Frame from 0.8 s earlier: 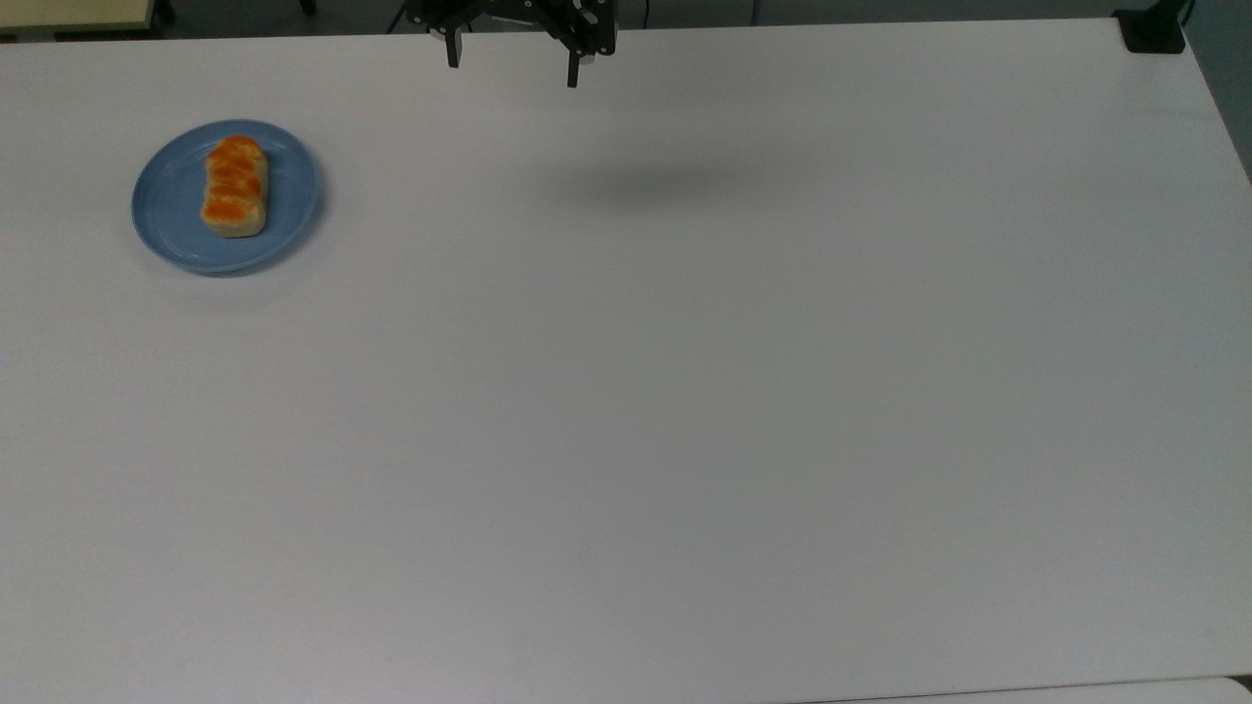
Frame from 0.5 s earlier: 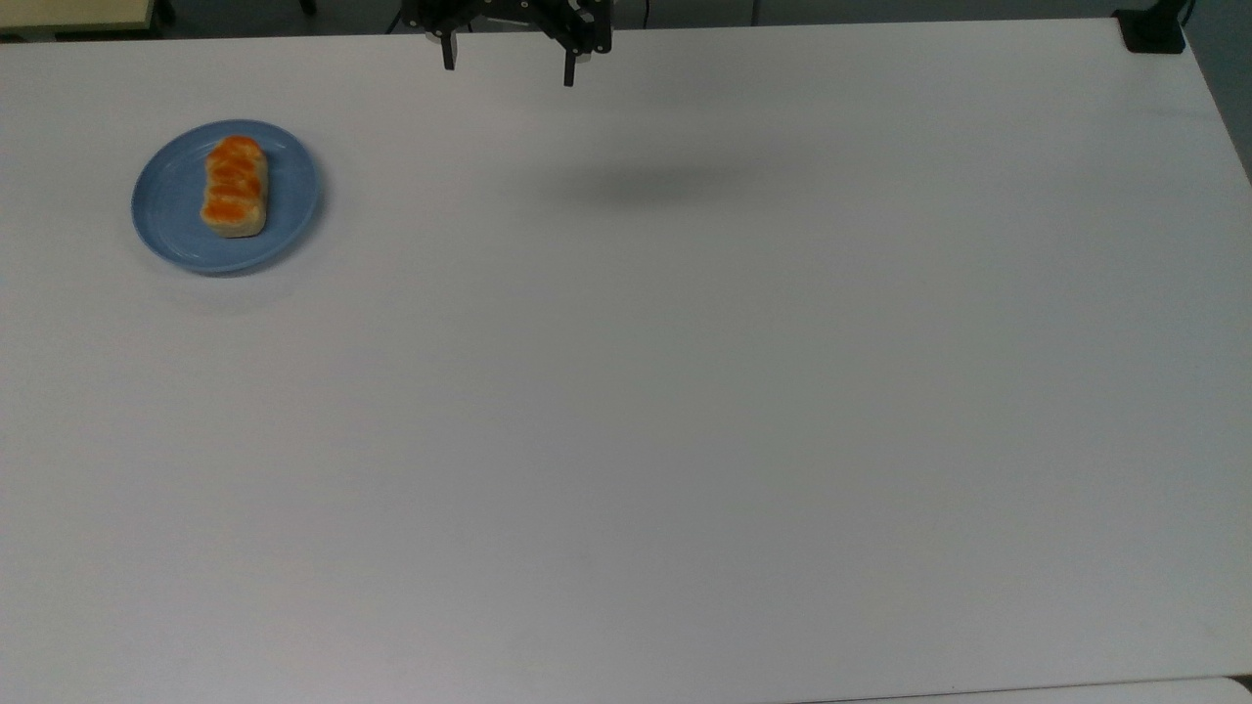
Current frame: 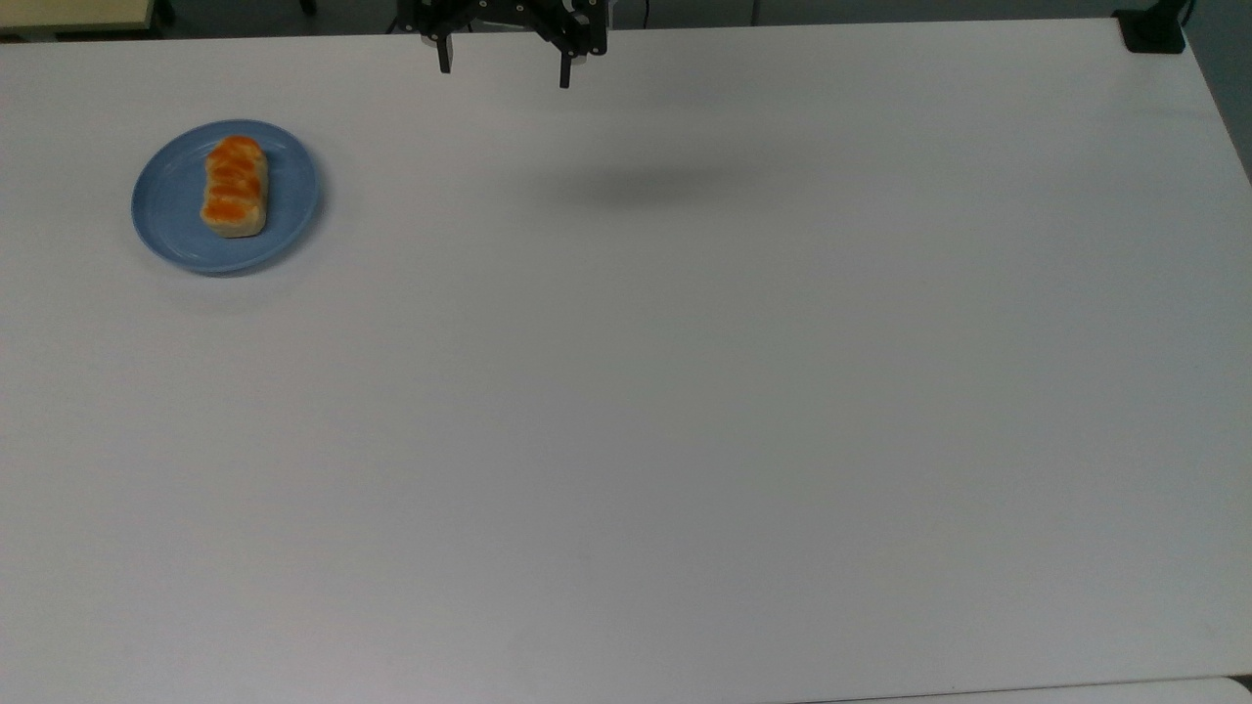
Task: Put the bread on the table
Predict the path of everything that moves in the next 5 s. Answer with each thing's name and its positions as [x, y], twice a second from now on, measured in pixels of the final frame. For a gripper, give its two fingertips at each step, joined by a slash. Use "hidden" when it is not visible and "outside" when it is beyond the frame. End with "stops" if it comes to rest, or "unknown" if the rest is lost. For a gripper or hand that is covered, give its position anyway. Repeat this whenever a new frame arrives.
golden bread roll: [235, 186] [235, 186] [235, 186] [235, 186] [235, 186] [240, 186] [239, 179] [353, 206] [477, 229] [561, 242] [563, 244]
gripper: [452, 65]/[560, 79] [367, 67]/[476, 75] [213, 77]/[309, 83] [191, 142]/[277, 150] [189, 165]/[267, 172] [209, 186]/[276, 191] [223, 182]/[261, 185] [289, 200]/[330, 201] [473, 232]/[513, 232] [515, 230]/[590, 230] [527, 234]/[616, 236]

